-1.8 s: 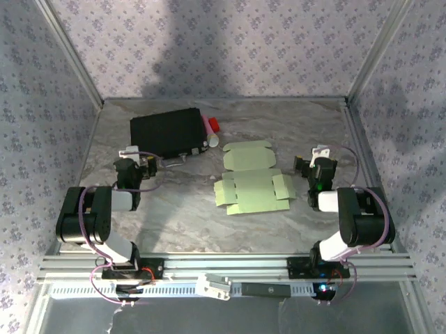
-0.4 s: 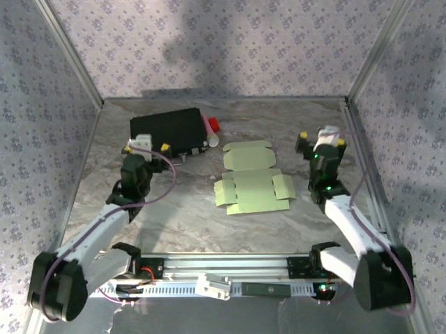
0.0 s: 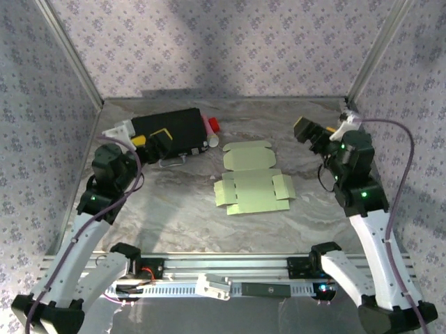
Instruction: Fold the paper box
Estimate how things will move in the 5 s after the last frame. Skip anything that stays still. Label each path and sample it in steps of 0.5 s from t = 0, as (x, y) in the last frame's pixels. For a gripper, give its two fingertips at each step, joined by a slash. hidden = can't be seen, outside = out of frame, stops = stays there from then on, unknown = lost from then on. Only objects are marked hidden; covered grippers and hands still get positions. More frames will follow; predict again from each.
robot's left gripper: (145, 137)/(166, 131) (191, 214)/(205, 213) (214, 207)/(225, 203) (215, 180)/(219, 178) (223, 188)/(225, 187) (223, 190)/(224, 190) (221, 184)/(224, 183) (223, 191)/(228, 190) (217, 191)/(227, 188) stops
robot's right gripper: (302, 119)/(324, 129) (267, 184)/(290, 192) (261, 196)/(273, 208) (257, 201)/(263, 215) (262, 198)/(267, 213) (265, 197)/(270, 211) (292, 190)/(295, 206) (286, 193)/(289, 208) (288, 199)/(291, 213) (290, 191)/(292, 205) (290, 191)/(290, 203)

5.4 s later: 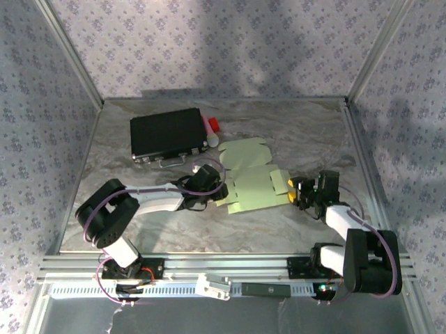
light green paper box: (251, 177) (251, 177) (250, 176) (250, 176) (250, 176) (250, 174) (248, 170) (247, 167) (254, 158) (263, 147) (269, 141)
robot's left gripper: (215, 193)/(225, 191) (213, 191)/(223, 188) (213, 188)/(225, 186) (218, 175)/(227, 173) (219, 181)/(227, 180) (219, 182)/(227, 180) (221, 180)/(228, 179) (220, 181)/(228, 179) (214, 169)/(226, 168) (213, 173)/(228, 187) (228, 171)/(244, 187)
robot's right gripper: (289, 182)/(289, 192) (291, 178)/(291, 187) (281, 180)/(287, 192) (252, 203)/(259, 216) (244, 201)/(250, 214) (245, 194)/(249, 206) (246, 188)/(250, 197) (252, 187)/(253, 188) (249, 168)/(249, 168) (254, 143)/(254, 144) (255, 149)/(255, 149)

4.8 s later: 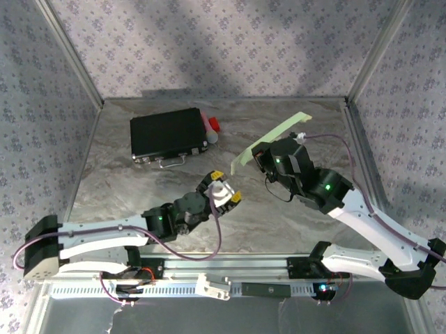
light green paper box: (268, 141) (269, 141) (270, 143) (270, 146) (263, 161) (261, 161) (259, 163) (263, 167) (263, 174) (259, 172) (256, 166)
robot's left gripper: (223, 175)/(238, 191) (226, 161)/(243, 174) (230, 153)/(241, 161) (239, 157)/(240, 158) (233, 162)/(234, 162) (232, 164)/(233, 165) (232, 166)/(232, 166) (215, 160)/(229, 170) (193, 167)/(202, 170) (211, 180)/(215, 180) (222, 169)/(225, 169)
robot's right gripper: (255, 148)/(255, 149) (254, 149)/(254, 149) (253, 148)/(254, 149) (252, 143)/(255, 150) (267, 134)/(269, 146) (265, 137)/(266, 142) (263, 140)/(264, 144) (272, 150)/(272, 151) (270, 167)/(270, 168) (272, 158)/(272, 158) (272, 150)/(272, 150)

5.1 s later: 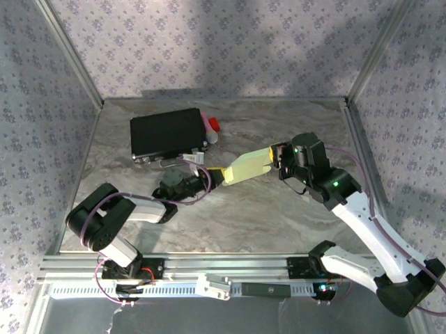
light green paper box: (256, 164) (257, 157) (259, 158) (260, 174) (248, 178) (248, 182) (249, 184) (249, 185) (252, 184) (254, 184) (254, 180)
robot's left gripper: (224, 170)/(226, 170) (227, 170)/(232, 171) (221, 168)/(227, 169) (170, 169)/(181, 168) (171, 184)/(183, 181) (180, 191)/(191, 189) (186, 190)/(196, 189) (206, 168)/(215, 170) (217, 166)/(222, 168) (223, 170)/(231, 175) (221, 167)/(233, 175)
robot's right gripper: (271, 149)/(271, 150) (270, 148)/(270, 148) (271, 151)/(271, 151) (272, 169)/(272, 170) (252, 153)/(252, 153) (248, 153)/(248, 153) (242, 157)/(242, 157) (245, 157)/(245, 157) (252, 152)/(252, 152) (253, 154)/(253, 154) (256, 153)/(256, 153)

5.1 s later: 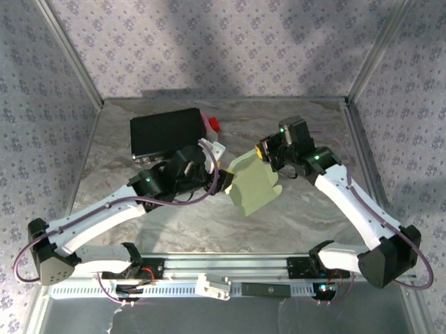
light green paper box: (254, 180) (249, 170) (247, 164) (246, 161) (246, 157) (248, 157) (249, 157) (247, 158) (246, 160) stops
robot's left gripper: (220, 166)/(231, 173) (217, 146)/(228, 153) (210, 145)/(222, 152) (234, 153)/(241, 157) (236, 160)/(251, 172) (227, 166)/(250, 188) (215, 149)/(237, 163) (204, 146)/(224, 161) (213, 138)/(232, 155) (222, 145)/(235, 162) (225, 147)/(239, 166)
robot's right gripper: (257, 149)/(258, 149) (261, 136)/(262, 136) (266, 137)/(266, 138) (264, 138)/(264, 138) (264, 137)/(264, 138) (266, 135)/(266, 136) (268, 135)/(268, 135) (267, 135)/(267, 136) (265, 136)/(265, 136) (263, 136)/(264, 137) (260, 136)/(261, 137)

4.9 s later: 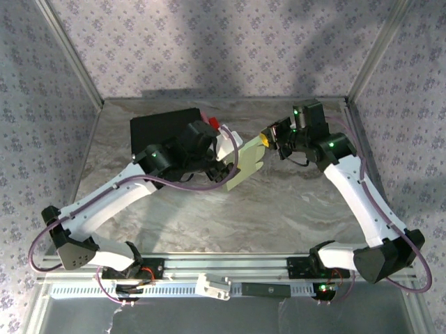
light green paper box: (244, 160) (246, 163) (250, 172) (251, 187) (251, 184) (248, 181) (247, 180) stops
robot's left gripper: (223, 147)/(237, 166) (232, 143)/(245, 162) (195, 144)/(217, 162) (176, 172)/(196, 180) (185, 191)/(197, 195) (194, 192)/(204, 196) (200, 191)/(209, 196) (206, 194)/(214, 200) (213, 193)/(221, 200) (217, 186)/(225, 192) (217, 182)/(225, 187)
robot's right gripper: (261, 136)/(261, 137) (257, 140)/(257, 140) (265, 150)/(265, 151) (248, 156)/(248, 157) (245, 157)/(246, 158) (241, 159)/(242, 160) (238, 160)/(238, 160) stops

